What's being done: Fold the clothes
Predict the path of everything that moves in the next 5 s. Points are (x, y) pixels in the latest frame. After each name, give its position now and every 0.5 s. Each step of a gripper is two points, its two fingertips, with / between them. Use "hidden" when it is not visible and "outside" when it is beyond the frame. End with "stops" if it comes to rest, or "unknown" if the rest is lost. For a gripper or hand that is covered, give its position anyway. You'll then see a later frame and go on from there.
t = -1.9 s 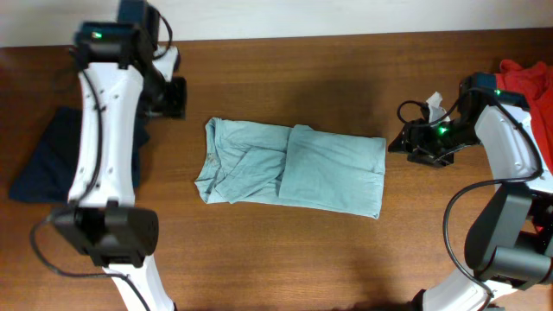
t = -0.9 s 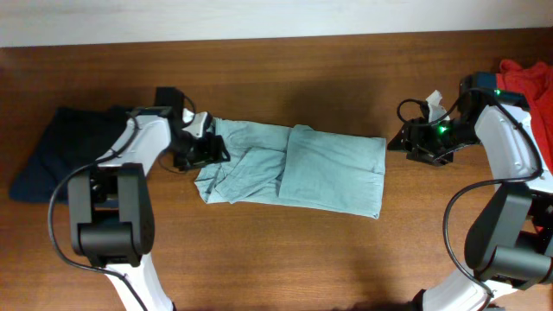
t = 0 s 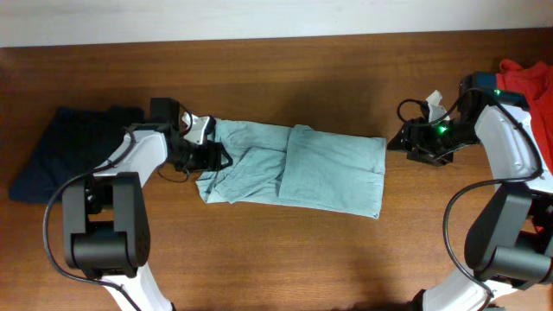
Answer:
light blue shirt: (292, 167) (295, 170) (284, 170) (311, 173) (321, 174) stops
robot's left gripper: (213, 165)/(232, 163) (227, 176)/(227, 176) (219, 153)/(219, 153) (296, 168)/(296, 168) (329, 177)/(332, 180) (350, 185)/(355, 190) (261, 141)/(275, 149) (191, 121)/(214, 126) stops
robot's right gripper: (389, 147)/(407, 156) (389, 148)/(407, 157) (389, 148)/(407, 157) (388, 148)/(407, 158) (388, 149)/(407, 159) (385, 149)/(405, 159) (336, 145)/(357, 146) (292, 163)/(316, 156) (335, 157)/(346, 155) (350, 163)/(375, 164) (302, 185)/(326, 180)

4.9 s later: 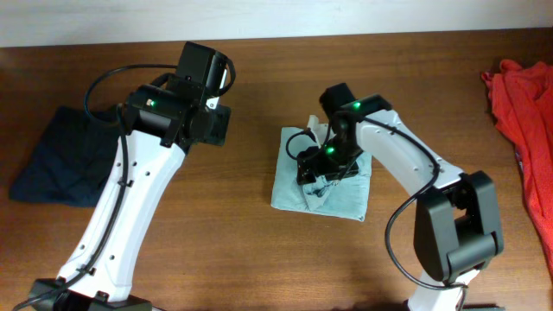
light blue shirt: (321, 174) (323, 174) (323, 174) (323, 174) (323, 174) (327, 173) (327, 173) (327, 173) (329, 175) stops
robot's left gripper: (190, 121)/(216, 126) (189, 125)/(215, 130) (188, 124)/(216, 130) (188, 124)/(216, 130) (187, 124)/(216, 130) (186, 123)/(217, 130) (186, 121)/(219, 128) (187, 120)/(219, 127) (186, 120)/(220, 127) (197, 116)/(236, 124) (253, 132)/(284, 141)
robot's right gripper: (299, 183)/(326, 179) (357, 188)/(362, 187) (352, 182)/(381, 177) (330, 155)/(354, 153) (367, 145)/(367, 145) (368, 134)/(385, 133) (357, 174)/(380, 178) (339, 192)/(360, 196) (366, 210)/(366, 210) (358, 183)/(386, 185) (355, 152)/(369, 155)

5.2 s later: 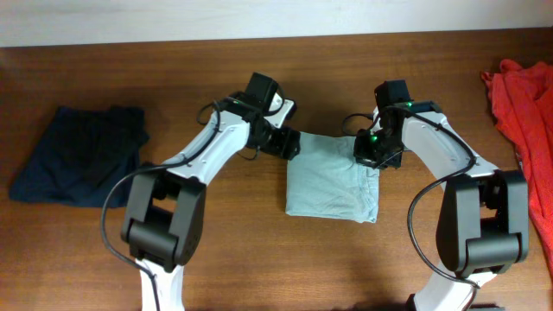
light blue shirt: (333, 177) (333, 177) (333, 177) (333, 178) (333, 179) (332, 178) (329, 177) (326, 175) (347, 182) stops
robot's left gripper: (272, 142)/(299, 150) (287, 141)/(297, 145) (294, 146)/(303, 150) (293, 152)/(299, 155) (286, 147)/(301, 155) (288, 141)/(302, 150) (274, 147)/(285, 152) (271, 146)/(283, 151) (263, 149)/(276, 153) (288, 166)/(310, 172) (291, 185)/(325, 176)
robot's right gripper: (358, 161)/(363, 163) (363, 160)/(363, 160) (345, 152)/(345, 152) (383, 172)/(383, 172) (364, 141)/(364, 142) (359, 156)/(359, 156) (376, 173)/(378, 173) (347, 194)/(349, 194) (375, 193)/(380, 194) (375, 173)/(386, 176) (373, 181)/(380, 183)

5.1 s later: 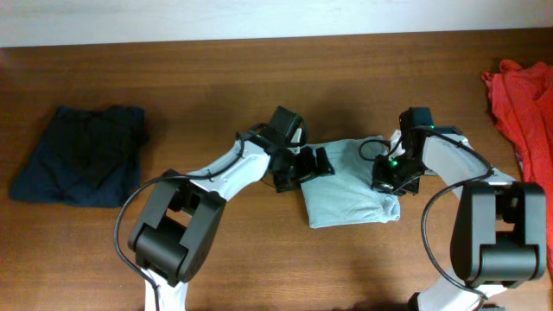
light blue shirt: (347, 182) (354, 185) (358, 187) (355, 184) (305, 164) (210, 130) (135, 125) (98, 137) stops
robot's left gripper: (300, 185)/(332, 172) (319, 201)/(344, 188) (323, 199)/(344, 186) (331, 189)/(333, 188) (281, 158)/(284, 158) (190, 127)/(194, 127) (88, 126)/(92, 125) (47, 158)/(74, 145) (19, 138)/(19, 138) (80, 153)/(80, 153) (49, 132)/(66, 123)
robot's right gripper: (372, 188)/(379, 190) (372, 189)/(378, 191) (372, 189)/(378, 191) (373, 190)/(378, 192) (384, 164)/(389, 166) (386, 167)/(391, 169) (386, 169)/(391, 171) (386, 173)/(392, 175) (386, 173)/(392, 174) (386, 175)/(392, 176) (387, 178)/(392, 180)

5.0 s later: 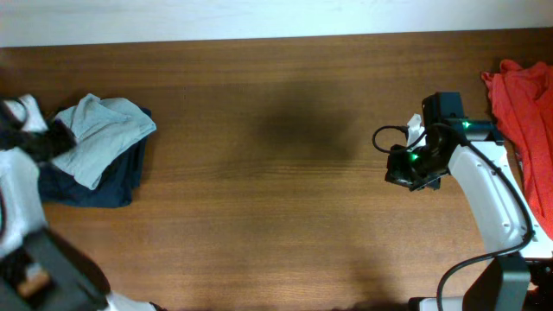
robot's left gripper: (57, 140)/(71, 132) (103, 142)/(143, 149) (112, 144)/(165, 162) (113, 144)/(165, 161) (113, 144)/(165, 161) (113, 144)/(165, 161) (113, 144)/(165, 161) (109, 140)/(163, 159) (151, 169)/(196, 190) (165, 198)/(207, 216) (164, 195)/(208, 214)
robot's right gripper: (387, 178)/(392, 180) (398, 127)/(414, 127) (408, 177)/(461, 168) (414, 176)/(469, 168) (392, 209)/(438, 207) (380, 214)/(422, 211) stops

